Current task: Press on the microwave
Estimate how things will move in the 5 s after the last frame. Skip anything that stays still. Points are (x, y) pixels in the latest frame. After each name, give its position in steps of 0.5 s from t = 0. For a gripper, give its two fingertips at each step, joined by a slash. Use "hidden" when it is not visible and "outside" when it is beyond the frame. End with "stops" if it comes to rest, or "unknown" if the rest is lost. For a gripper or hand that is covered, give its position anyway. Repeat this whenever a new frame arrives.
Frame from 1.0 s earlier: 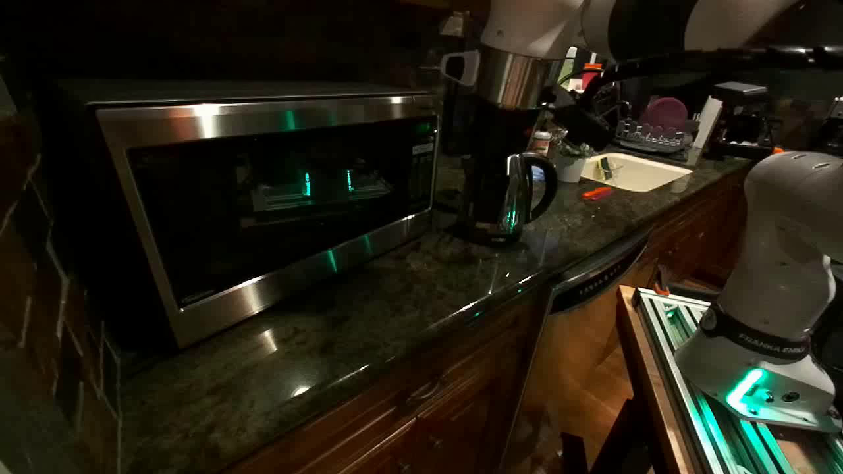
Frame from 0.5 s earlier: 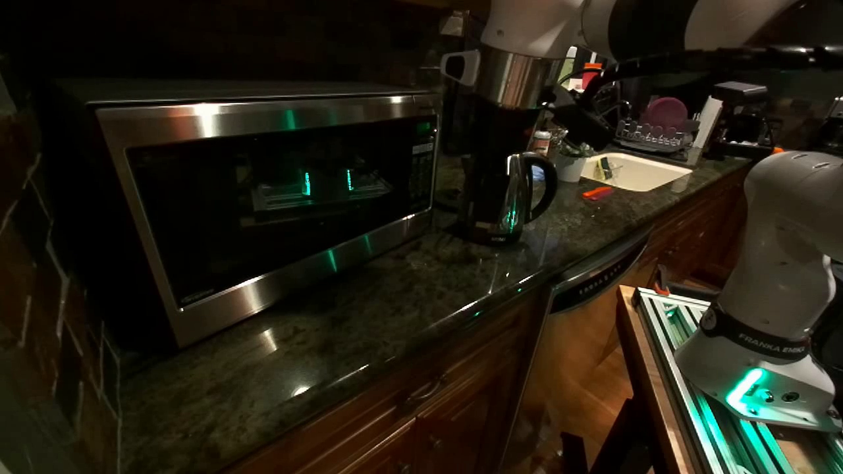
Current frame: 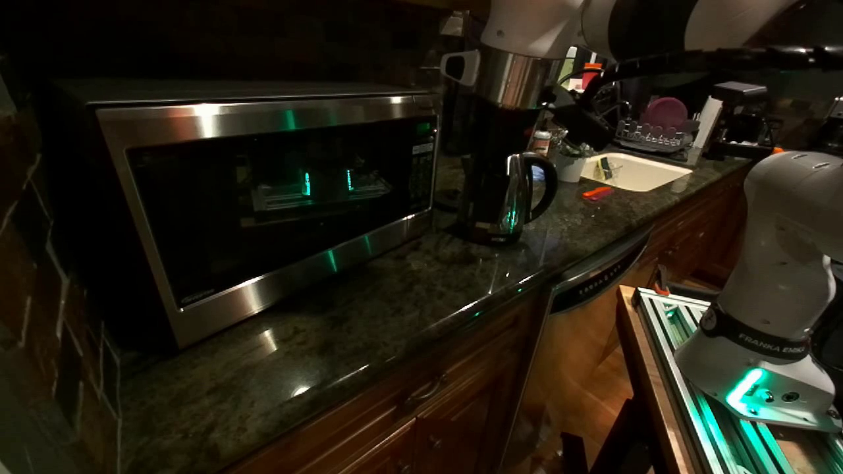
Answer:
gripper: (474, 200)/(476, 234) (468, 194)/(464, 227) (439, 196)/(425, 220) (431, 215)/(426, 223) (424, 217)/(424, 218) (418, 212)/(418, 212) (415, 211)/(414, 211) (414, 211)/(414, 211) (422, 223)/(421, 224) (444, 225)/(442, 228) (453, 173)/(433, 187)

